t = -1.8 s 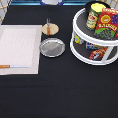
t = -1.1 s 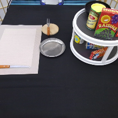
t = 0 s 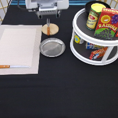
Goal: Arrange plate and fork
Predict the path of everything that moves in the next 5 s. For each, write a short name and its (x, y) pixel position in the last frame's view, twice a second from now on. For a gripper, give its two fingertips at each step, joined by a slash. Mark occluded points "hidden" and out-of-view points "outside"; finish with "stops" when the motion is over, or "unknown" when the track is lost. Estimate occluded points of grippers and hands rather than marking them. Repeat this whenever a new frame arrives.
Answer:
round silver metal plate: (52, 47) (52, 47) (52, 47) (52, 47) (52, 48) (49, 48) (42, 49) (34, 49) (28, 49) (21, 48) (14, 47)
gripper: (42, 18)/(56, 17) (41, 31)/(55, 30) (44, 39)/(56, 39) (46, 45)/(58, 44) (46, 49)/(58, 48) (42, 50)/(54, 49) (36, 49)/(48, 50) (28, 50)/(40, 51) (20, 49)/(32, 50) (12, 47)/(23, 49) (7, 46)/(19, 49)

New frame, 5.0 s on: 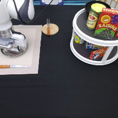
gripper: (7, 46)/(19, 49) (8, 45)/(21, 48) (14, 40)/(28, 41) (17, 34)/(31, 35) (24, 26)/(38, 27) (34, 21)/(48, 22) (40, 22)/(52, 22) (41, 23)/(53, 24) (42, 27)/(53, 27) (43, 28)/(54, 28) (43, 28)/(54, 29)

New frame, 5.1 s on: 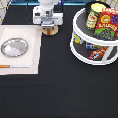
fork with wooden handle: (48, 27) (47, 26) (45, 25) (39, 23) (34, 23) (30, 22) (28, 22) (28, 23) (25, 23) (22, 25) (20, 27)
gripper: (43, 29)/(54, 29) (47, 29)/(50, 29) (45, 27)/(47, 27) (38, 24)/(39, 24) (32, 23)/(34, 24) (27, 23)/(28, 23) (27, 23)/(28, 24) (27, 23)/(28, 24) (24, 23)/(24, 24) (20, 25)/(20, 26) (18, 28)/(18, 29)

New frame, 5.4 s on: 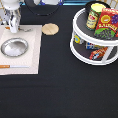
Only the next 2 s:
fork with wooden handle: (19, 29) (21, 29) (22, 29) (21, 29) (21, 30)
gripper: (18, 29)/(18, 30) (19, 28)/(19, 30) (20, 29)/(20, 30) (19, 29)/(19, 30) (17, 23)/(17, 28)

